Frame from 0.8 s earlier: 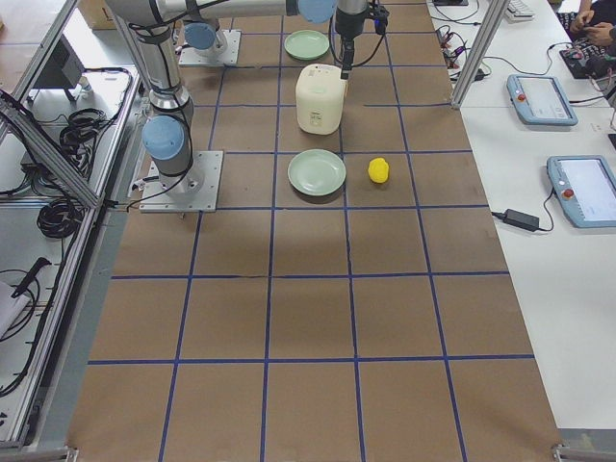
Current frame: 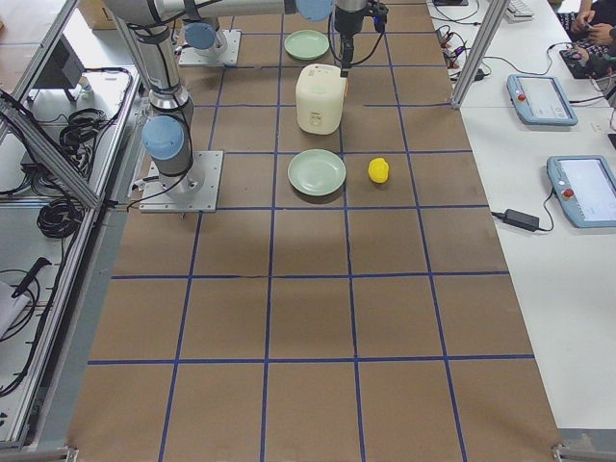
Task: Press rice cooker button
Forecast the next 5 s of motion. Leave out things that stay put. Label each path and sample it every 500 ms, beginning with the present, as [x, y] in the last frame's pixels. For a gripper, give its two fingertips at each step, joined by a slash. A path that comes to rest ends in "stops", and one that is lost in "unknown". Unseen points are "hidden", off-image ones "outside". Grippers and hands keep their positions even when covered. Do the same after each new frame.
robot gripper: [343, 77]/[346, 77] [337, 79]/[340, 79] [331, 80]/[334, 80] [327, 81]/[329, 81] [323, 83]/[326, 83] [320, 84]/[323, 84] [320, 85]/[323, 85] [319, 87]/[322, 87] [318, 90]/[321, 90] [318, 91]/[321, 91] [326, 83]/[329, 83]

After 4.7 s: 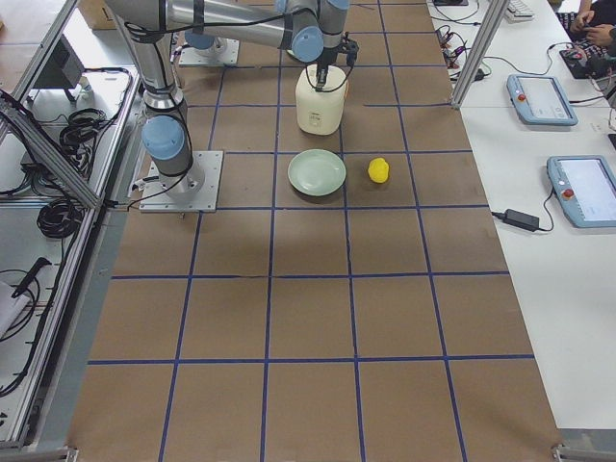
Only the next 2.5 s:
cream rice cooker lid: [321, 80] [324, 64] [326, 48] stops
robot gripper: [318, 91]/[321, 91] [330, 79]/[333, 79] [342, 66]/[345, 66] [349, 68]/[352, 68] stops

